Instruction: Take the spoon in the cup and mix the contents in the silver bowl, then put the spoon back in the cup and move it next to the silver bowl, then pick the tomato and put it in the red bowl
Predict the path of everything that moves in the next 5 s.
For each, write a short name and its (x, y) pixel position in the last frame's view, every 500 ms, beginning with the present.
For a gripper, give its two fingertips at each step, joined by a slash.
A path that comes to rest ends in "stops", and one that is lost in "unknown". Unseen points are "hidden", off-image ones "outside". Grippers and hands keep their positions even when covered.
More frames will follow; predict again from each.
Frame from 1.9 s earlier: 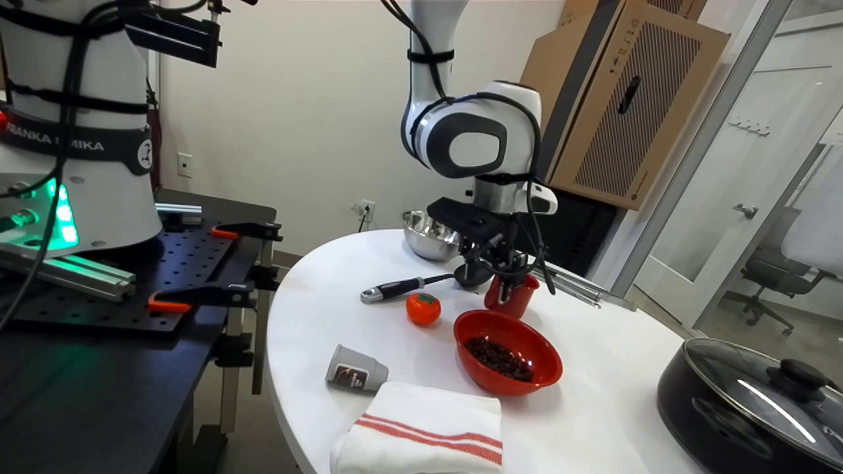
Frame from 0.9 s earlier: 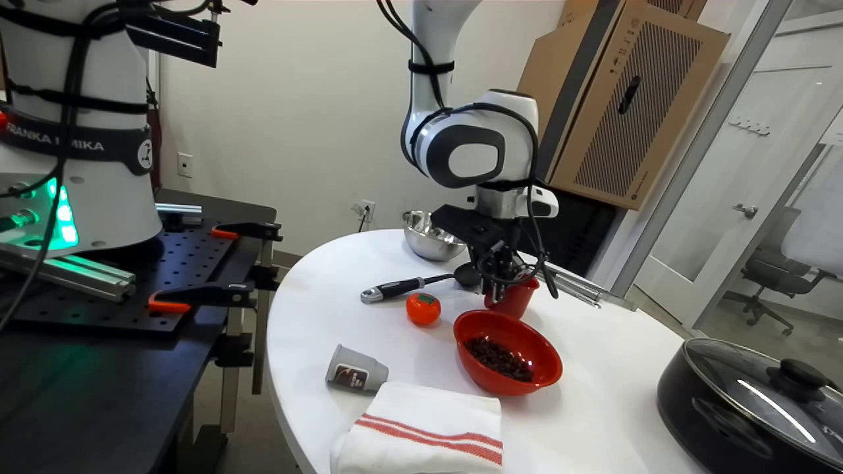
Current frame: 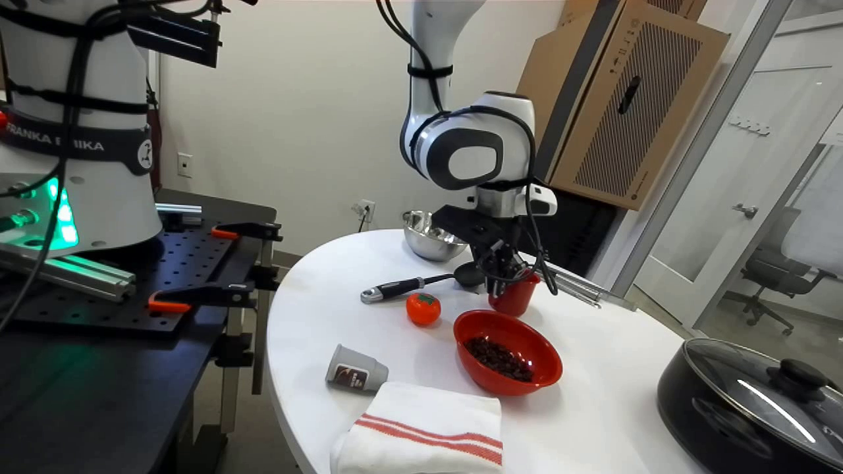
red mug: (512, 291) (522, 280) (524, 270) (516, 264) (503, 256) (460, 232) (446, 225) (432, 234) (419, 244) (412, 253) (414, 255)
gripper: (496, 295)/(491, 291) (512, 286)/(506, 282) (506, 275)/(501, 271) (496, 263)/(492, 259) (484, 260)/(480, 255) (435, 235)/(431, 231) (427, 227)/(424, 223) (409, 235)/(405, 231) (398, 242)/(395, 238) (390, 252)/(386, 248) (392, 259)/(386, 252)

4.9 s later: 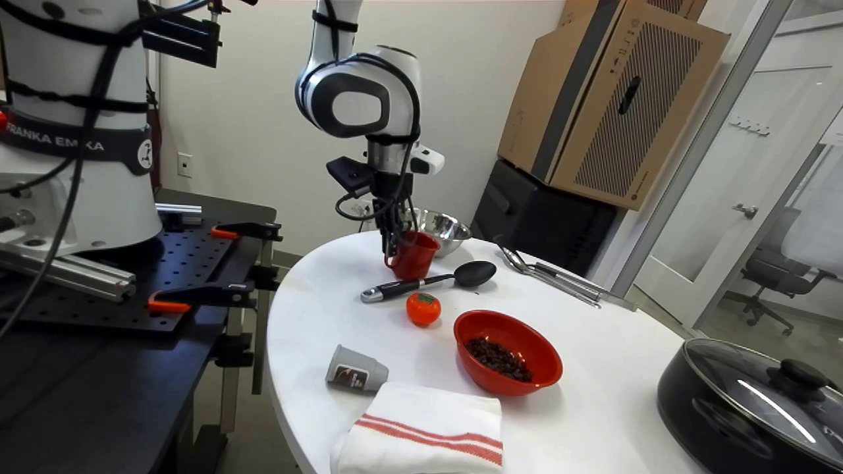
gripper: (392, 256)/(388, 252) (395, 263)/(383, 249) (405, 253)/(389, 234) (416, 231)/(402, 211) (432, 235)/(425, 212) (444, 263)/(447, 236) (442, 264)/(446, 236) (429, 276)/(443, 248) (422, 289)/(443, 263) (425, 302)/(446, 277) (420, 314)/(442, 291)

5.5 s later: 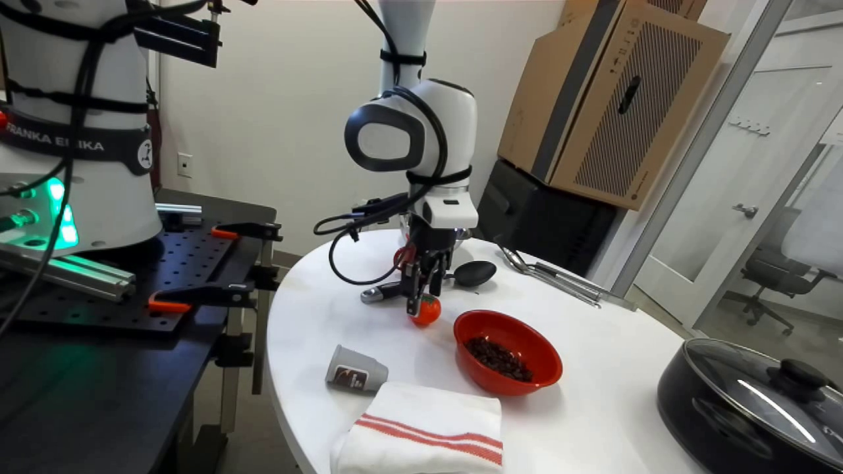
red tomato: (423, 309) (436, 292) (449, 274) (489, 259) (515, 290) (517, 321) (516, 348) (520, 362) stops
gripper: (415, 314)/(435, 294) (418, 314)/(433, 299) (440, 283)/(454, 268) (479, 263)/(495, 247) (500, 302)/(523, 284) (503, 327)/(528, 310) (500, 353)/(526, 338) (504, 367)/(531, 351) (501, 361)/(539, 339) (512, 324)/(551, 301) (505, 277)/(541, 253)

